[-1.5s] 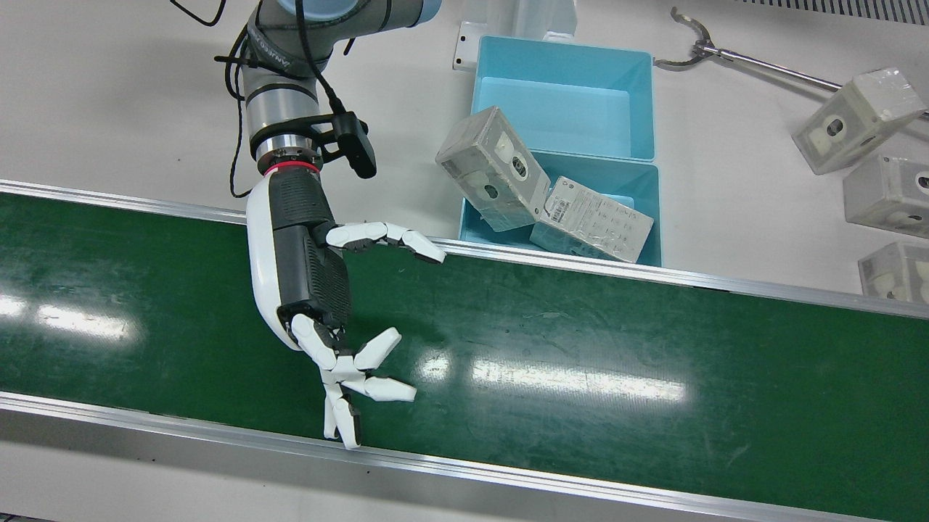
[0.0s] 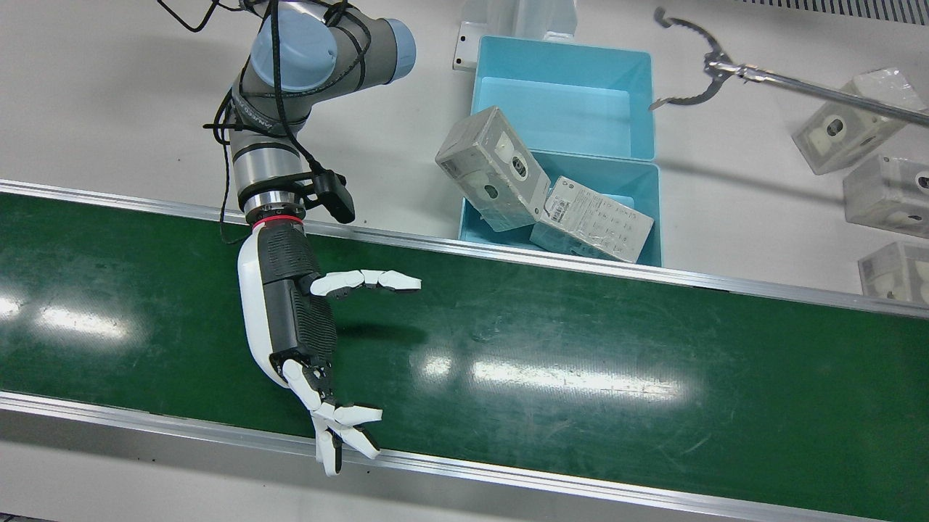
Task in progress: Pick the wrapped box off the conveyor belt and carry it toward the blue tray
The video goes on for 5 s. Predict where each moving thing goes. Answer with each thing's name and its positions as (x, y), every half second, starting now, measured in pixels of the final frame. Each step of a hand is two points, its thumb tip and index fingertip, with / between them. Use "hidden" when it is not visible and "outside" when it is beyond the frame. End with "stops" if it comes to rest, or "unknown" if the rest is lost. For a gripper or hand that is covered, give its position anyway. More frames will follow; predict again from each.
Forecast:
white plastic-wrapped box: hidden hidden hidden (872, 427) (815, 418) (759, 409) (692, 399) (623, 389) (552, 379) (481, 369) (410, 359)
wrapped white box with printed pictures: (493, 168) (612, 136) (730, 103) (829, 98) (866, 182) (903, 265) (907, 276) (907, 276) (910, 274) (914, 272) (919, 270)
metal reacher tool with claw: (787, 83) (821, 86) (856, 89) (875, 91) (842, 88) (810, 86) (804, 89) stops
pale box in clear wrap: (900, 277) (900, 277) (900, 277) (896, 278) (879, 285) (861, 291) (859, 291) (859, 291) (857, 292) stops

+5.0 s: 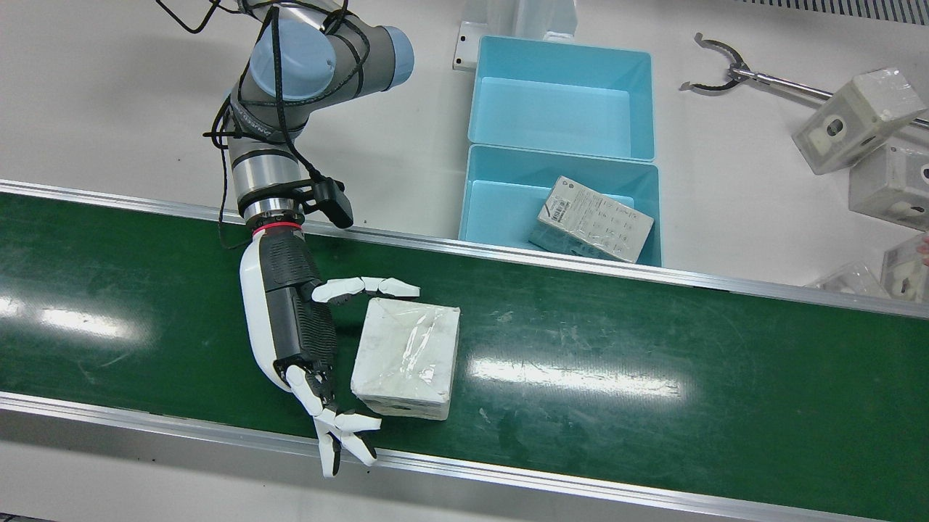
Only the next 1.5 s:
white plastic-wrapped box: (406, 358) (442, 291) (478, 224) (498, 186)
white and black five-fingered robot hand: (420, 291)/(382, 423) (433, 233)/(420, 341) (446, 175)/(459, 259) (453, 142)/(480, 213)

